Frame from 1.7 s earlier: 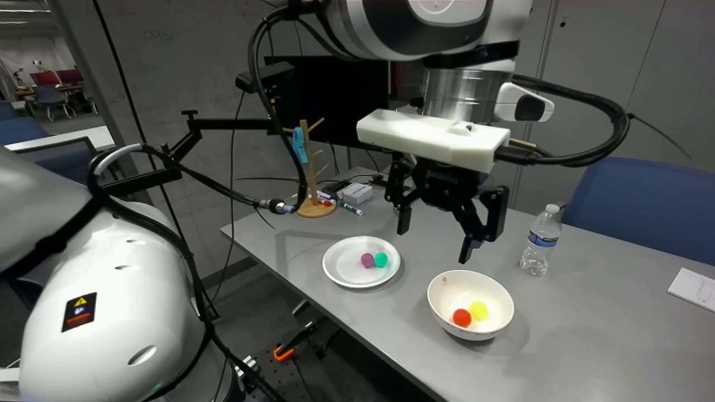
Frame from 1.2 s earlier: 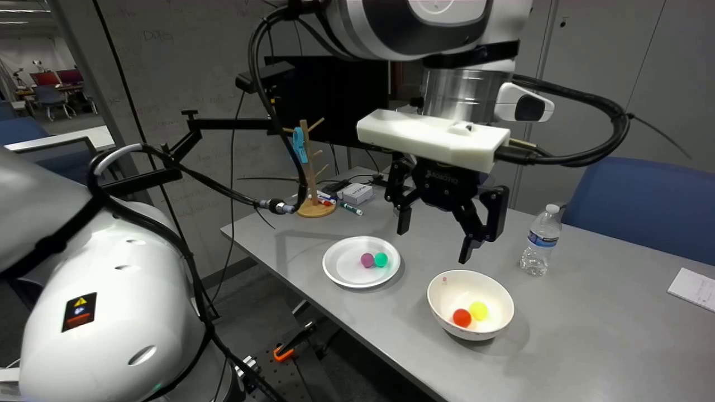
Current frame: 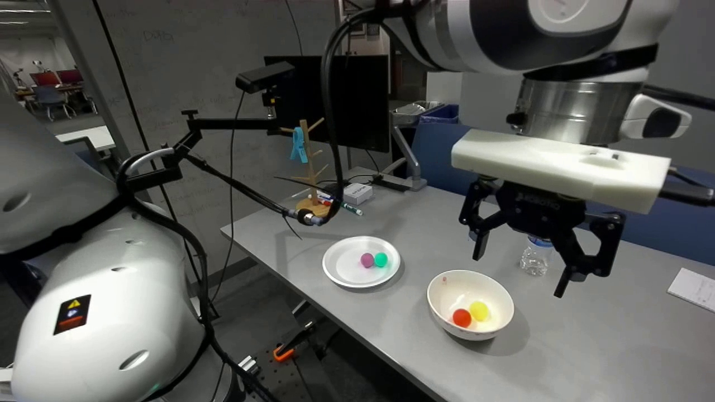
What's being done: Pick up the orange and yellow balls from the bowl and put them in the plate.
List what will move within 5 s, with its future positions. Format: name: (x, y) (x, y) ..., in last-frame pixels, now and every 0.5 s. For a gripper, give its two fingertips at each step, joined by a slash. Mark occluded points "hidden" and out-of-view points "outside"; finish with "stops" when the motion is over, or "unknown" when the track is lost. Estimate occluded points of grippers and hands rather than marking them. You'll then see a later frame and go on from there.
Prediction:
gripper: (558, 293)/(483, 261) (553, 291)/(480, 260) (491, 260)/(438, 239) (480, 253)/(438, 234) (481, 256)/(439, 236) (491, 273)/(453, 254) (497, 288)/(460, 268) (501, 306)/(466, 285) (499, 320)/(466, 298) (495, 325)/(470, 308) (492, 322)/(476, 312)

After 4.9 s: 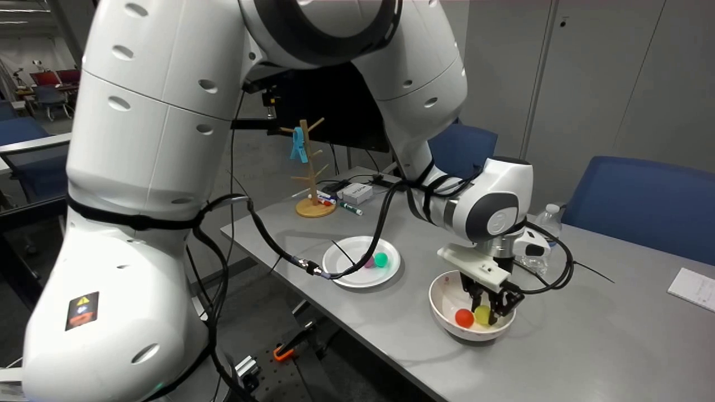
yellow ball: (484, 316) (485, 302) (465, 270) (427, 253) (394, 252) (380, 256) (372, 259) (368, 268) stops
gripper: (491, 322)/(476, 312) (494, 313)/(478, 303) (478, 275)/(461, 267) (436, 256)/(421, 250) (401, 255)/(386, 250) (386, 258)/(372, 254) (380, 259)/(364, 255) (389, 258)/(360, 250) (407, 250)/(375, 243) (448, 250)/(412, 239) (476, 275)/(438, 259)

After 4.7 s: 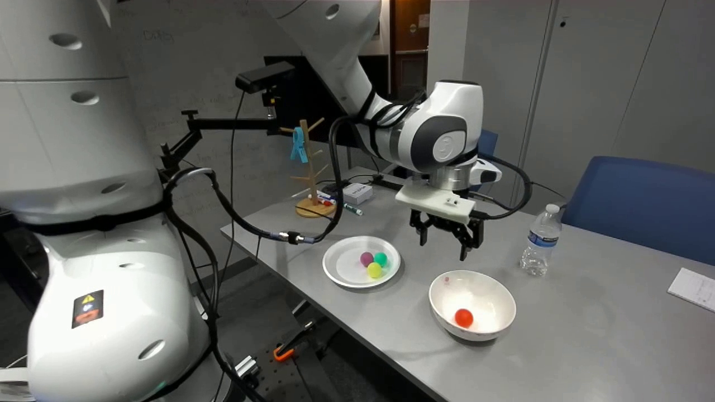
orange ball: (464, 318) (464, 318) (464, 318) (464, 318) (464, 318) (466, 320) (466, 306) (445, 281) (413, 254) (390, 250) (381, 254)
gripper: (462, 258)/(425, 245) (478, 283)/(441, 266) (485, 304)/(450, 284) (491, 324)/(457, 303) (490, 333)/(457, 311) (478, 331)/(461, 320) (475, 324)/(461, 314) (463, 273)/(448, 266) (423, 254)/(409, 248) (395, 255)/(381, 251) (387, 259)/(374, 255)

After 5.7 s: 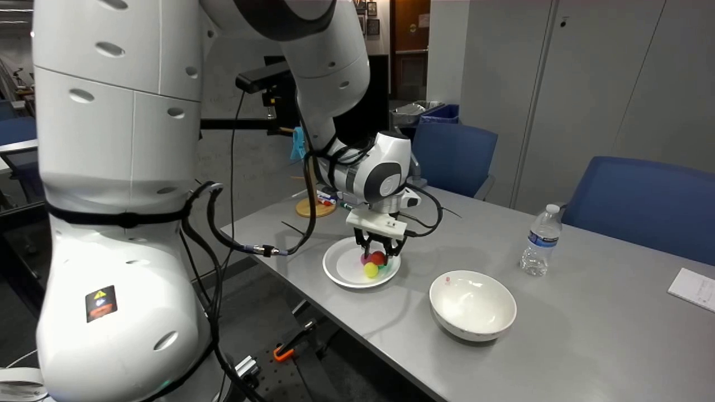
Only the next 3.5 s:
gripper: (385, 263)/(367, 257) (392, 261)/(363, 252) (394, 254)/(364, 245) (393, 242)/(361, 234) (389, 230)/(355, 221) stops

